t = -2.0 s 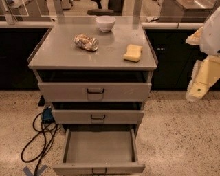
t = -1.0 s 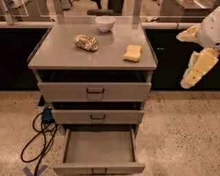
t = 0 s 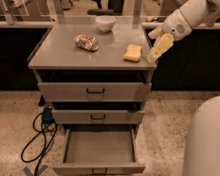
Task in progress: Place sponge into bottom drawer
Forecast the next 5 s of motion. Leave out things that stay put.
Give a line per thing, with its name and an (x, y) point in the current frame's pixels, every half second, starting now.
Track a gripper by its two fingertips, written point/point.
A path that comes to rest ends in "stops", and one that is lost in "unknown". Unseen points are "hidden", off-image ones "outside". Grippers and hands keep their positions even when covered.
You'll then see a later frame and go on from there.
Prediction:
yellow sponge: (133, 53) (133, 53) (133, 53) (133, 53) (133, 53) (133, 53) (133, 53) (133, 53) (133, 53) (131, 54) (129, 55)
robot gripper: (150, 60)/(150, 35) (145, 58)/(151, 34) (141, 51)/(148, 30) (138, 46)/(144, 27) (136, 46)/(142, 26) (129, 50)/(135, 31) (126, 57)/(132, 37) (131, 60)/(136, 40) (129, 60)/(134, 40) (124, 62)/(130, 43) (127, 58)/(133, 40)

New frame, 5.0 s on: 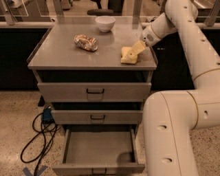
robot gripper: (127, 58)/(133, 40) (149, 42)/(152, 35) (157, 37)/(156, 33) (155, 38)/(157, 32) (151, 43)/(157, 32) (148, 50)/(155, 36) (145, 55)/(151, 41) (142, 55)/(148, 40) (136, 53)/(143, 39) (131, 51)/(138, 37) (129, 50)/(136, 37)

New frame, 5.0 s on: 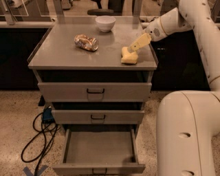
yellow sponge: (129, 55) (130, 55) (131, 56) (130, 57) (130, 57) (132, 55) (141, 49) (154, 41) (162, 36) (163, 39) (165, 48)
robot gripper: (129, 50)/(136, 37) (127, 55)/(134, 41) (121, 62)/(128, 47) (120, 61)/(125, 50) (121, 59)/(124, 51) (124, 55)/(126, 49) (133, 47)/(134, 42) (145, 38)/(146, 34) (152, 31)/(153, 27) (153, 34)/(154, 30) (155, 41)/(156, 37)

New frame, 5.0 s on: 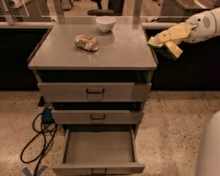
yellow sponge: (165, 48) (166, 49) (168, 49) (168, 50) (167, 50) (163, 59) (153, 83) (152, 87) (146, 100) (139, 116) (132, 133)
robot gripper: (155, 41)/(156, 37) (155, 41)/(157, 38) (155, 42)/(157, 38) (155, 43)/(157, 39) (154, 44)/(156, 40) (150, 54)/(153, 49) (144, 80)/(146, 73) (142, 84)/(145, 78) (138, 97)/(141, 90) (131, 113)/(134, 107) (124, 129)/(128, 123)

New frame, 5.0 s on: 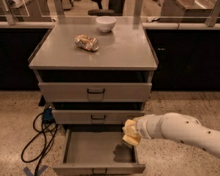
yellow sponge: (132, 133) (129, 132) (126, 131) (124, 132) (121, 132) (120, 132) (122, 132) (116, 138) (107, 149) (107, 150) (107, 151)
robot gripper: (124, 129)/(128, 123) (122, 129)/(126, 123) (120, 128)/(124, 123) (118, 129)/(122, 124) (116, 131)/(120, 125) (116, 131)/(119, 125) (118, 130)/(121, 124) (111, 136)/(115, 130) (102, 147)/(106, 142) stops

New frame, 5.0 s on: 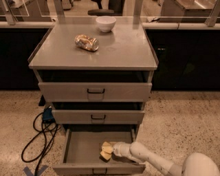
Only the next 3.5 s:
yellow sponge: (107, 151) (107, 150) (107, 149) (107, 148) (108, 146) stops
robot gripper: (102, 148)/(106, 144) (104, 147)/(108, 143) (104, 145)/(108, 142) (103, 145)/(107, 141) (104, 143)/(108, 140) (103, 143)/(108, 139) stops

